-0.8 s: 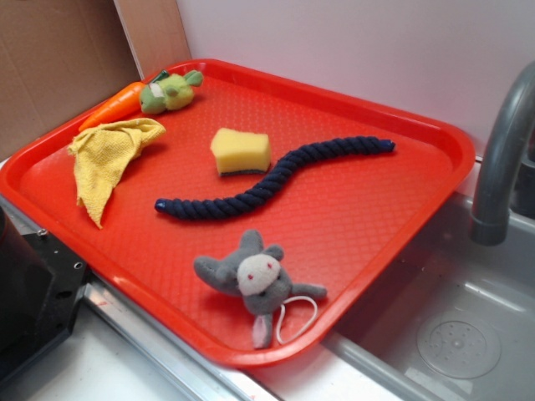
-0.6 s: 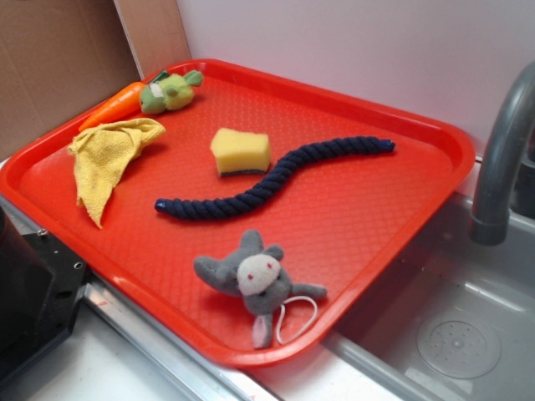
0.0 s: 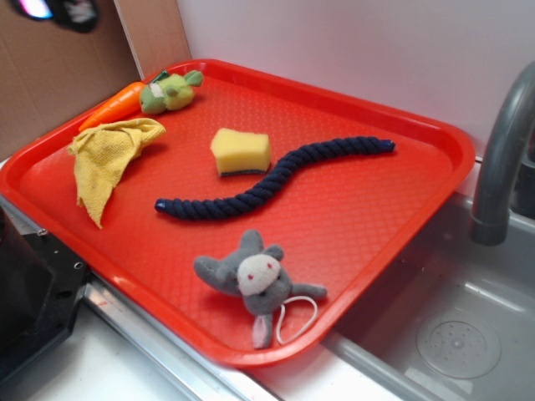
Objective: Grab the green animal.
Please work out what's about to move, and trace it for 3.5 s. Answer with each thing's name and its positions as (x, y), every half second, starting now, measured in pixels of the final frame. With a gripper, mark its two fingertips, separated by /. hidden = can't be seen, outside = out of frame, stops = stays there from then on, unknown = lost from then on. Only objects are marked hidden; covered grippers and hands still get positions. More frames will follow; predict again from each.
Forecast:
green plush animal: (170, 93) (170, 93) (170, 93) (170, 92) (171, 92) (139, 64) (120, 48) hidden
orange toy carrot: (124, 102) (124, 102) (124, 102) (126, 99) (128, 97) (115, 106) (106, 112) (105, 112)
robot's right gripper: (53, 18)/(88, 26) (79, 21)/(112, 29) (92, 29)/(125, 40) (160, 50)/(169, 73) (178, 84)/(185, 106) (174, 96)/(180, 110) (133, 7)/(145, 19) outside

